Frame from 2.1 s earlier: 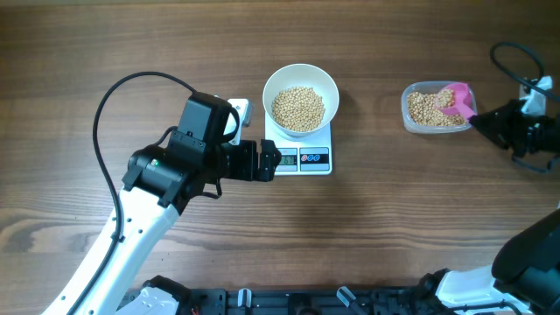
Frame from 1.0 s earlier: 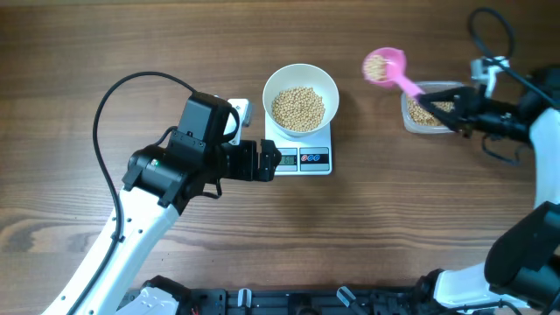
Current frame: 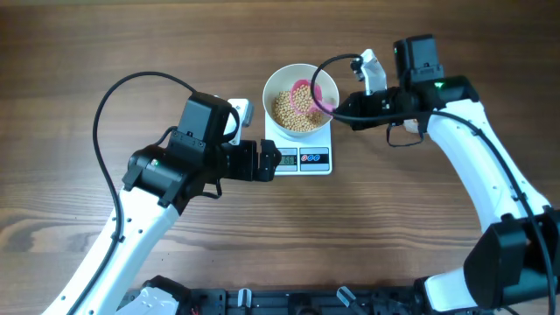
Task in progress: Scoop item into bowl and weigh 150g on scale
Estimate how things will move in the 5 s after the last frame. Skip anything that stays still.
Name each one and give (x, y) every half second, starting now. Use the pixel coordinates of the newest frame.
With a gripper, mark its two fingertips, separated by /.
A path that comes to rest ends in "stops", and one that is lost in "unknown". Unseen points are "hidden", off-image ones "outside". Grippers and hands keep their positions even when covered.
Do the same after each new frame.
pink plastic scoop: (308, 99) (309, 88) (305, 83) (308, 78) (311, 73) (369, 79) (428, 84) (454, 94) (451, 101) (443, 101) (431, 101)
robot's right gripper: (337, 113)/(338, 113) (330, 108)/(331, 108) (329, 106)/(329, 106) (325, 103)/(325, 103) (337, 101)/(337, 101) (428, 99)/(428, 99) (460, 103)/(461, 103) (466, 115)/(466, 115) (461, 121)/(461, 121) (450, 126)/(450, 126) (436, 125)/(436, 124)

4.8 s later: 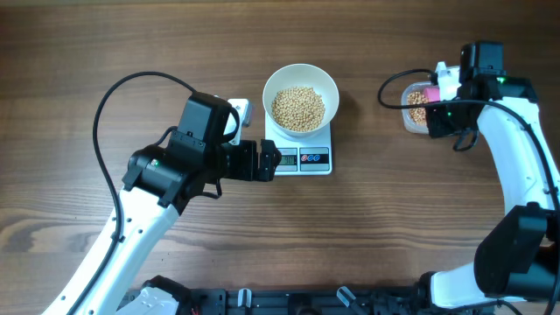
pink plastic scoop: (433, 101) (427, 101) (426, 104) (431, 105) (446, 104) (458, 103) (445, 90) (402, 74) (342, 75) (316, 83) (306, 74)
robot's right gripper: (438, 125)/(439, 125) (428, 124)/(429, 124) (434, 124)/(434, 124) (445, 122)/(445, 123) (457, 124)/(457, 124) (485, 127)/(485, 127) (481, 118)/(481, 118) (425, 104)/(425, 104) (363, 107)/(363, 108) (337, 110)/(337, 110) (329, 94)/(330, 93)

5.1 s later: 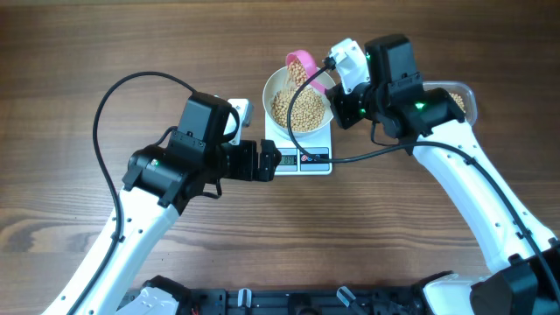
pink plastic scoop: (304, 71) (305, 73) (301, 74) (300, 77) (329, 70) (389, 46) (440, 26) (457, 34) (444, 83) (458, 88) (453, 94)
robot's right gripper: (331, 93)/(331, 93) (331, 96)/(331, 96) (327, 97)/(327, 97) (324, 101)/(324, 100) (345, 96)/(346, 96) (415, 76)/(416, 76) (464, 63)/(464, 63) (476, 59)/(476, 59) (463, 108)/(464, 108) (480, 119)/(481, 119) (479, 120)/(479, 120)

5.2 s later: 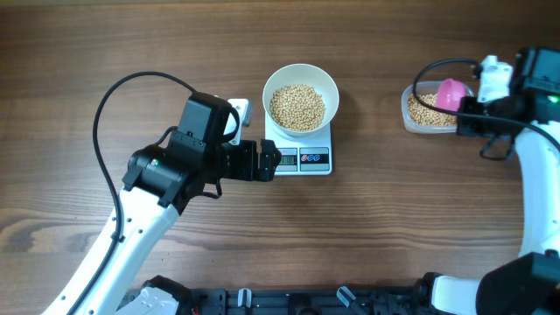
pink plastic scoop: (452, 97) (450, 106) (442, 105) (435, 104) (426, 106) (421, 108) (424, 107) (432, 106) (452, 106) (455, 104) (449, 92)
robot's right gripper: (463, 119)/(463, 119) (459, 124)/(459, 124) (454, 124)/(454, 124) (440, 127)/(441, 127) (430, 129)/(430, 129) (423, 128)/(424, 128) (427, 125)/(427, 126) (442, 125)/(442, 125) (466, 126)/(467, 127) (472, 128)/(472, 128) (467, 120)/(467, 120)

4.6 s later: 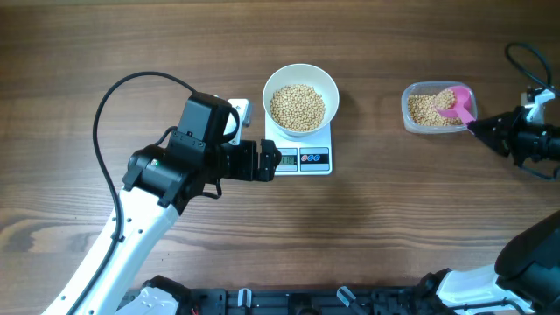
pink plastic scoop: (455, 103) (448, 89) (417, 76) (355, 74) (319, 80) (317, 77) (315, 74) (310, 76) (308, 82) stops
robot's right gripper: (470, 126)/(470, 127) (466, 117)/(466, 118) (440, 105)/(440, 105) (378, 95)/(378, 95) (341, 107)/(341, 107) (338, 103)/(338, 104) (342, 96)/(342, 96) (333, 103)/(333, 102) stops

